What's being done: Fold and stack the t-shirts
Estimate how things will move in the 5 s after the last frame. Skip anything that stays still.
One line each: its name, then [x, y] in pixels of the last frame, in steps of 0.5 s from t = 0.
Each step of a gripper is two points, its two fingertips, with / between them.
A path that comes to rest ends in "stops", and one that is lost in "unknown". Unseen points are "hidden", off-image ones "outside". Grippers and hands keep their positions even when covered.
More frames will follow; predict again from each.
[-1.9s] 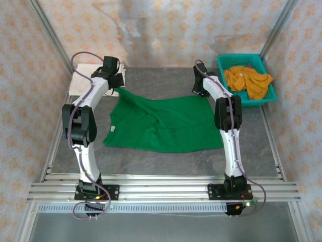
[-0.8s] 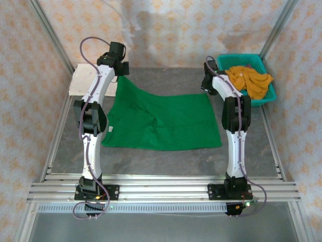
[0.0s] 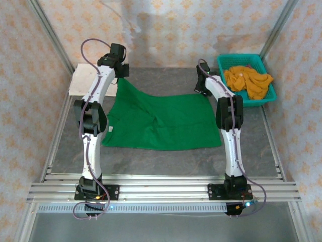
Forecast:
green t-shirt: [160, 119] [163, 114] [163, 115] [163, 117] [164, 120] [165, 124] stops
robot's left gripper: [121, 73]/[121, 73] [121, 72]/[121, 72] [122, 74]/[122, 74] [120, 81]/[120, 81] [118, 89]/[118, 89] [117, 102]/[117, 102] [114, 111]/[116, 111] [116, 124]/[122, 125] [124, 111]/[132, 112] [130, 117]/[130, 117] [128, 113]/[128, 113]
robot's right gripper: [205, 92]/[205, 92] [213, 87]/[213, 87] [214, 89]/[214, 89] [218, 94]/[218, 94] [219, 95]/[219, 95] [220, 106]/[220, 106] [218, 110]/[219, 111] [218, 117]/[221, 119] [207, 112]/[211, 114] stops

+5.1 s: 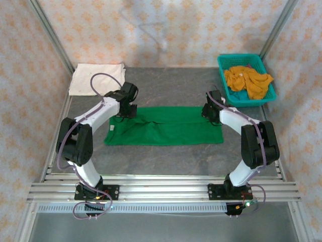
robot's left gripper: [128, 114]/[128, 114] [124, 114]/[130, 114] [125, 128]/[131, 128] [127, 129]/[127, 129] [119, 131]/[124, 131] [122, 128]/[127, 129] [122, 124]/[122, 124] [120, 121]/[126, 121] [126, 116]/[130, 116] [127, 119]/[131, 119] [124, 120]/[128, 119]
robot's right gripper: [206, 113]/[210, 115] [206, 113]/[210, 115] [206, 113]/[211, 115] [206, 113]/[210, 116] [206, 114]/[211, 116] [205, 113]/[210, 116] [205, 113]/[210, 116] [205, 114]/[210, 117] [202, 111]/[208, 113] [203, 116]/[208, 117] [203, 124]/[208, 125]

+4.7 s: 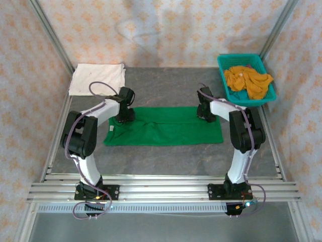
green t-shirt: [164, 126] [161, 129] [158, 131] [156, 132] [161, 129] [169, 126] [172, 128] stops
robot's left gripper: [126, 120]/[130, 119] [128, 112]/[131, 111] [149, 91]/[152, 91] [127, 97]/[130, 97] [138, 100]/[140, 100] [167, 91]/[169, 90] [150, 80]/[155, 79] [162, 98]/[167, 97] [165, 96]/[165, 96] [162, 96]/[162, 96] [156, 101]/[159, 100]
robot's right gripper: [203, 116]/[208, 117] [197, 136]/[202, 137] [179, 145]/[186, 145] [172, 114]/[178, 115] [181, 104]/[187, 105] [187, 102]/[193, 104] [184, 103]/[190, 106] [185, 101]/[190, 103] stops

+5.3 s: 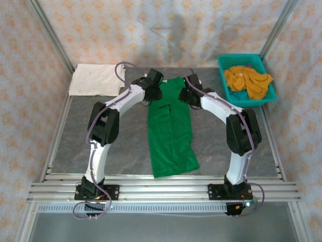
green t-shirt: [172, 128] [172, 128] [172, 123] [172, 119] [173, 115] [173, 114] [168, 109] stops
robot's left gripper: [152, 96]/[157, 96] [159, 90]/[162, 90] [157, 83]/[160, 81] [151, 72]/[156, 70] [161, 90]/[161, 90] [160, 108]/[160, 108] [154, 104]/[155, 104] [144, 138]/[150, 137] [147, 147]/[150, 146] [147, 146]/[147, 146] [147, 147]/[147, 147]
robot's right gripper: [183, 96]/[188, 98] [178, 92]/[179, 93] [182, 88]/[184, 89] [179, 83]/[181, 86] [190, 104]/[190, 104] [187, 117]/[187, 117] [181, 112]/[181, 112] [188, 136]/[192, 139] [188, 136]/[192, 138] [185, 138]/[191, 141] [186, 143]/[187, 144]

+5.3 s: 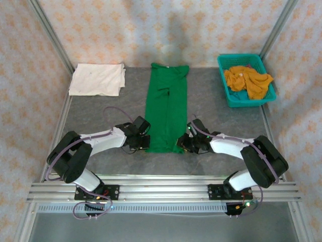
green t-shirt: [167, 109] [167, 110] [166, 114] [165, 118] [165, 111] [165, 105] [165, 105] [165, 104] [165, 102] stops
robot's left gripper: [146, 146]/[146, 146] [144, 146]/[144, 146] [142, 160]/[142, 160] [144, 159]/[144, 159] [145, 135]/[145, 135] [146, 123]/[146, 123] [143, 119]/[143, 119] [144, 117]/[144, 117] [146, 110]/[146, 110] [148, 104]/[148, 104] [144, 91]/[151, 91]
robot's right gripper: [178, 144]/[182, 147] [182, 148]/[182, 148] [186, 156]/[186, 156] [186, 155]/[186, 155] [183, 133]/[183, 133] [185, 123]/[185, 123] [184, 120]/[184, 120] [183, 116]/[183, 116] [183, 110]/[183, 110] [181, 106]/[181, 106] [182, 92]/[186, 96]

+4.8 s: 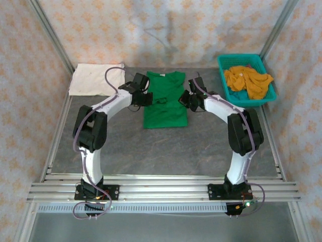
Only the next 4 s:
green t-shirt: [165, 100] [165, 100] [165, 100] [165, 100] [165, 100] [165, 100] [163, 107] stops
robot's left gripper: [148, 102]/[148, 102] [138, 88]/[145, 87] [148, 109]/[149, 109] [150, 97]/[152, 97] [146, 83]/[148, 83] [147, 115]/[149, 115] [143, 126]/[145, 126] [139, 129]/[144, 127] [140, 133]/[146, 132]
robot's right gripper: [181, 102]/[181, 102] [188, 87]/[190, 90] [179, 111]/[179, 111] [177, 102]/[177, 102] [181, 93]/[181, 93] [182, 115]/[182, 115] [181, 125]/[181, 125] [184, 124]/[187, 127] [184, 125]/[187, 128]

